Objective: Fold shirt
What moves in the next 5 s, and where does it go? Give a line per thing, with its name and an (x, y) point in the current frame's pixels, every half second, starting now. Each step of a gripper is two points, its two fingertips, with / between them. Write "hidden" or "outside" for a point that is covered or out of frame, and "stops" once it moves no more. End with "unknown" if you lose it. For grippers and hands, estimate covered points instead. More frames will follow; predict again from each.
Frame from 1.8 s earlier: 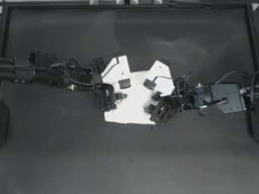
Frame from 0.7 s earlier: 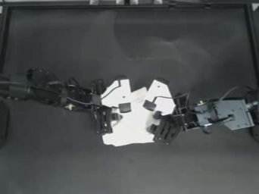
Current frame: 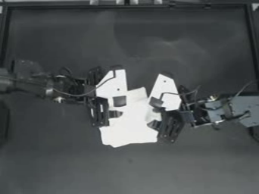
robot's left gripper: (120, 88)/(123, 115) (118, 98)/(120, 126) (115, 98)/(116, 125) (112, 96)/(113, 121) (110, 98)/(112, 122) (112, 94)/(113, 119) (116, 96)/(116, 124) (117, 115)/(114, 143) (111, 118)/(109, 144) (111, 119)/(109, 144) (112, 110)/(110, 136)
robot's right gripper: (144, 124)/(154, 102) (144, 114)/(152, 92) (143, 123)/(146, 99) (143, 129)/(146, 106) (143, 136)/(145, 114) (140, 133)/(142, 111) (142, 118)/(145, 95) (142, 113)/(146, 90) (143, 113)/(148, 92) (142, 114)/(146, 93) (140, 109)/(144, 86)

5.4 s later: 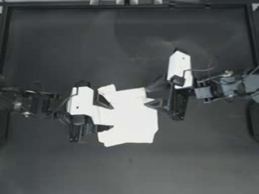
robot's left gripper: (113, 103)/(112, 131) (105, 93)/(104, 123) (88, 84)/(88, 115) (71, 81)/(73, 111) (61, 79)/(63, 109) (56, 79)/(57, 109) (48, 79)/(49, 109) (36, 78)/(37, 108) (30, 77)/(31, 107) (25, 76)/(26, 106) (23, 76)/(25, 105)
robot's right gripper: (144, 104)/(149, 80) (153, 104)/(157, 78) (163, 111)/(166, 82) (174, 112)/(176, 84) (185, 109)/(187, 81) (191, 107)/(193, 79) (192, 108)/(195, 80) (196, 107)/(198, 79) (206, 107)/(207, 80) (212, 108)/(213, 80) (219, 107)/(219, 79)

